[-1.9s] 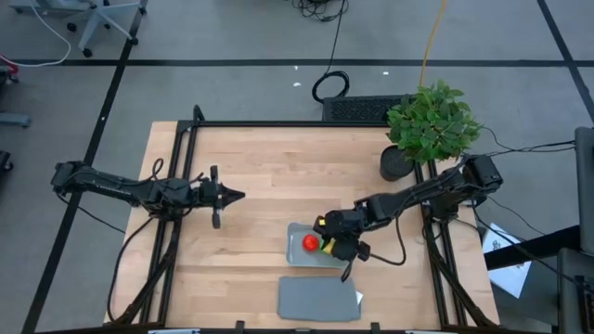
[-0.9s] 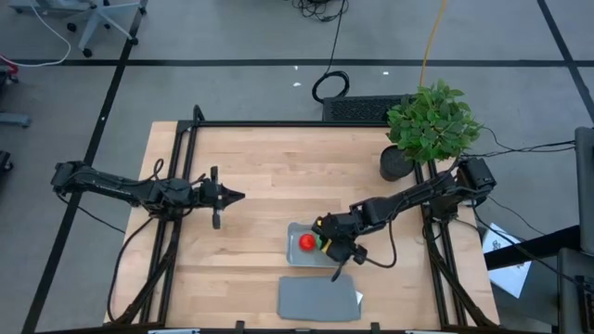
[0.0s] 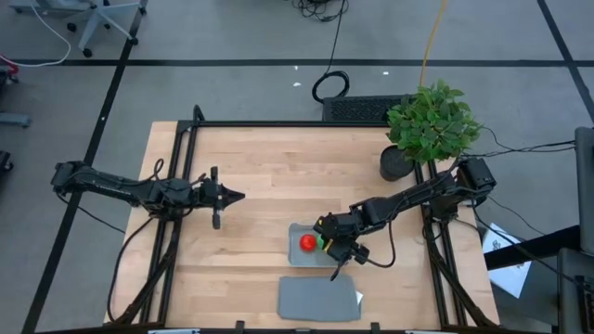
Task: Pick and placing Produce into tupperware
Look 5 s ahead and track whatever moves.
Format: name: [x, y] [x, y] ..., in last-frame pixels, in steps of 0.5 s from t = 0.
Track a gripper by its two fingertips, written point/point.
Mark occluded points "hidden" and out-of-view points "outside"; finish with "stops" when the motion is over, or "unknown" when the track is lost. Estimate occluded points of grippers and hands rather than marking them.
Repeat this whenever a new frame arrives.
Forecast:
robot's right gripper: [333, 256]/[323, 249] [333, 254]/[323, 246] [333, 254]/[324, 246] [334, 256]/[323, 245] [330, 253]/[320, 242] [327, 249]/[318, 238] [323, 242]/[318, 236] [319, 231]/[319, 230] [321, 228]/[321, 228] [325, 218]/[325, 218] [333, 218]/[333, 218]

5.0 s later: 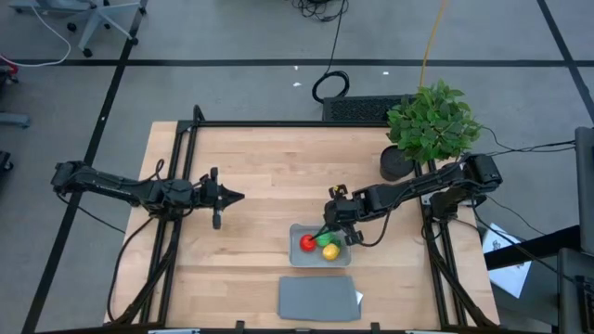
robot's left gripper: [245, 196]/[245, 197] [245, 196]/[245, 197] [245, 196]/[245, 197] [245, 195]/[245, 197] [245, 195]/[245, 196] [245, 193]/[245, 194] [246, 193]/[246, 194] [245, 193]/[245, 194] [237, 187]/[237, 188] [234, 186]/[234, 186] [233, 185]/[233, 185]
robot's right gripper: [333, 218]/[333, 218] [335, 224]/[335, 224] [327, 217]/[327, 217] [323, 212]/[323, 212] [326, 214]/[326, 214] [333, 214]/[333, 214] [339, 212]/[339, 212] [350, 207]/[350, 207] [376, 190]/[376, 190] [385, 190]/[385, 190] [383, 194]/[383, 194]

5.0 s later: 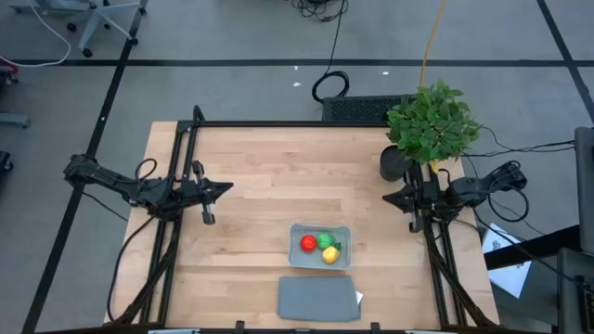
robot's left gripper: [233, 185]/[233, 185] [233, 184]/[233, 185] [232, 181]/[232, 181] [223, 178]/[223, 178] [224, 185]/[224, 185] [229, 190]/[229, 190] [234, 196]/[234, 196] stops
robot's right gripper: [383, 194]/[383, 194] [376, 205]/[376, 205] [374, 192]/[374, 192] [377, 193]/[377, 193] [376, 194]/[376, 194] [376, 200]/[376, 200] stops

